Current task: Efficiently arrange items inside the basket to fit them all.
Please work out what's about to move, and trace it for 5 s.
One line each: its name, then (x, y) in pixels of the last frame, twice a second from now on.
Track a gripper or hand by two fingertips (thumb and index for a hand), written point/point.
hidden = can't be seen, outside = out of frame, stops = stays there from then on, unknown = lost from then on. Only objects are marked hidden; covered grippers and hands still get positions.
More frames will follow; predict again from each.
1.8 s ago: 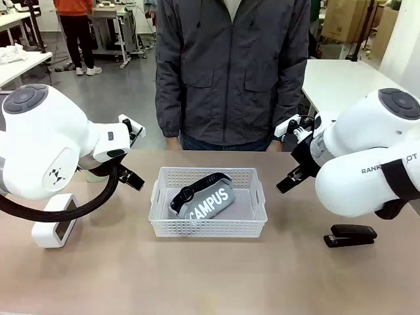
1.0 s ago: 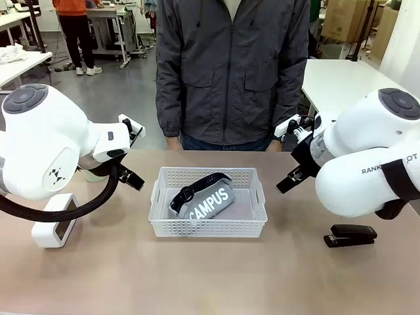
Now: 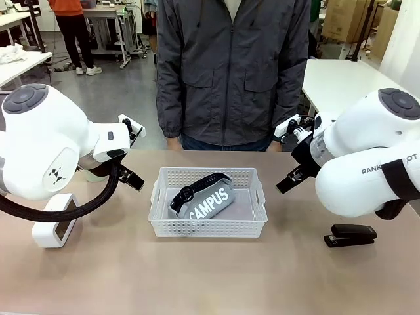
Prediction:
grey CAMPUS pencil pouch: (202, 198) (202, 198) (202, 198) (202, 198) (222, 197) (241, 196) stops
hand on the left: (183, 159)/(177, 168) (184, 159)/(178, 168) (191, 143)/(189, 152) (199, 168)/(177, 186) (223, 177)/(209, 199) (246, 186)/(241, 213) (219, 145)/(217, 160) (182, 151)/(178, 161) (170, 157)/(164, 166) (163, 159)/(157, 168) (158, 160)/(153, 170)
hand on the right: (265, 161)/(270, 169) (265, 161)/(270, 169) (254, 140)/(257, 148) (220, 160)/(226, 177) (227, 161)/(236, 177) (233, 161)/(245, 176) (245, 140)/(246, 150) (257, 153)/(261, 162) (256, 157)/(261, 166) (251, 157)/(256, 166) (247, 156)/(252, 166)
robot's left gripper: (140, 188)/(118, 174) (156, 182)/(136, 168) (97, 141)/(92, 142) outside outside outside outside outside outside (15, 128)/outside (63, 166)/(29, 172)
robot's right gripper: (300, 174)/(278, 189) (296, 176)/(275, 187) (346, 129)/(340, 125) outside outside outside stops

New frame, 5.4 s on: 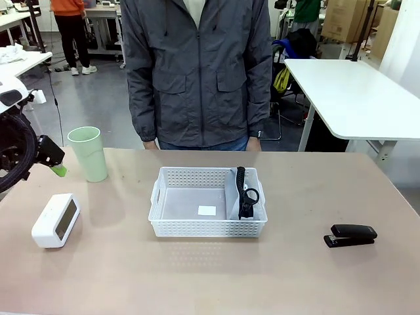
white digital clock: (56, 220) (56, 220) (56, 220) (56, 220) (55, 221) (55, 221) (56, 221) (55, 221) (50, 219) (35, 203) (26, 192)
hand on the left: (159, 159)/(154, 168) (168, 159)/(163, 168) (177, 158)/(171, 167) (183, 157)/(177, 166) (186, 156)/(180, 165) stops
hand on the right: (245, 157)/(250, 166) (252, 158)/(257, 167) (260, 160)/(264, 169) (264, 161)/(269, 169) stops
robot's left gripper: (63, 173)/(29, 175) (61, 184)/(27, 184) (66, 201)/(34, 200) (70, 204)/(40, 205) (72, 215)/(43, 215) (68, 223)/(39, 223) (72, 226)/(43, 225) (66, 228)/(52, 228) (68, 227)/(52, 227) (53, 213)/(38, 212) (1, 187)/outside

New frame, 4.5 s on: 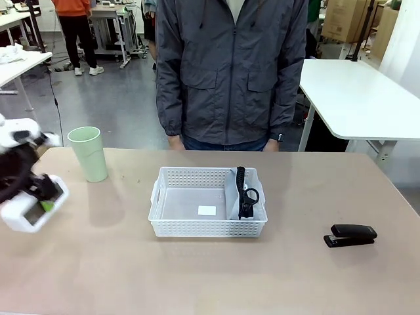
white digital clock: (35, 203) (26, 192) (17, 180) (8, 168) (111, 160) (173, 167) (191, 183) (196, 194) (196, 198) (196, 200) (196, 202)
robot's left gripper: (53, 213)/(38, 212) (1, 187)/outside (1, 188)/outside (22, 176)/(11, 176) (138, 172)/(126, 163) (188, 180)/(180, 167) (196, 196)/(190, 184) (200, 207)/(195, 196) (200, 210)/(195, 200) (200, 212)/(194, 197) (201, 205)/(194, 189)

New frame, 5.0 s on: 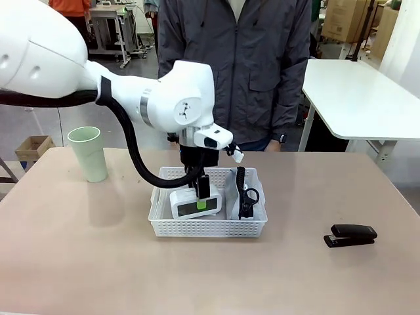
white digital clock: (196, 202) (196, 202) (202, 202) (211, 201) (219, 200) stops
hand on the left: (186, 155)/(180, 164) (194, 145)/(189, 151) (200, 153)/(196, 166) (206, 165)/(202, 186) (211, 177)/(209, 207) (191, 171)/(188, 194) (165, 160)/(160, 172) (159, 160)/(154, 169) (158, 162)/(153, 171) (161, 160)/(156, 169) (174, 157)/(169, 166)
hand on the right: (264, 158)/(268, 167) (249, 141)/(251, 148) (236, 147)/(240, 155) (224, 158)/(230, 169) (212, 168)/(220, 183) (220, 165)/(227, 178) (234, 158)/(239, 168) (240, 157)/(245, 166) (243, 157)/(248, 167) (243, 159)/(248, 168) (253, 159)/(258, 169)
robot's left gripper: (201, 205)/(194, 189) (154, 131)/(147, 132) (22, 139)/(23, 158) (4, 164)/(13, 191) (7, 165)/(16, 192) stops
robot's right gripper: outside outside outside outside outside outside outside outside outside/(418, 176) (378, 192)/(346, 196) (368, 199)/(334, 202)

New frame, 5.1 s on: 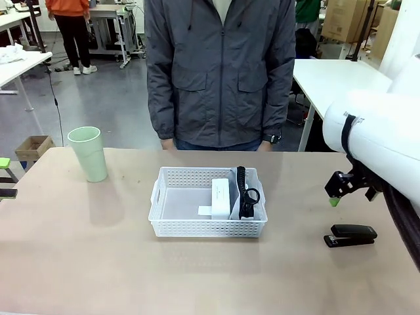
hand on the left: (177, 156)/(172, 165) (183, 156)/(177, 165) stops
hand on the right: (256, 159)/(261, 169) (261, 159)/(266, 169) (264, 159)/(269, 169) (264, 159)/(269, 169) (263, 159)/(268, 169) (263, 159)/(267, 169) (262, 159)/(267, 169) stops
robot's right gripper: (368, 200)/(333, 203) (367, 202)/(332, 205) (368, 190)/(348, 209) (356, 198)/(362, 224) (362, 206)/(377, 233) (361, 206)/(377, 233) (353, 217)/(369, 243) (348, 228)/(365, 254) (346, 229)/(361, 254) (344, 233)/(354, 251) (344, 233)/(351, 247)

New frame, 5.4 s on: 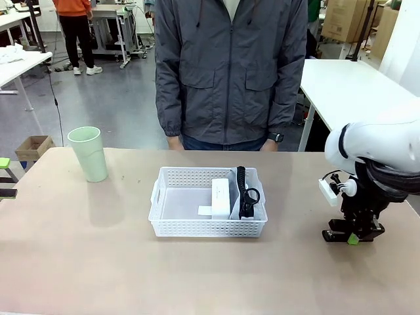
black stapler: (348, 232) (334, 213) (320, 194) (306, 173) (304, 171) (267, 171) (221, 172) (190, 182) (186, 201) (188, 207) (188, 207)
robot's right gripper: (345, 233)/(351, 243) (346, 233)/(351, 243) (325, 209)/(328, 217) (301, 175)/(300, 182) (299, 175)/(299, 182) (265, 166)/(262, 171) (220, 167)/(214, 171) (189, 183)/(181, 186) (191, 206)/(184, 211) (192, 208)/(185, 213) (197, 204)/(181, 214)

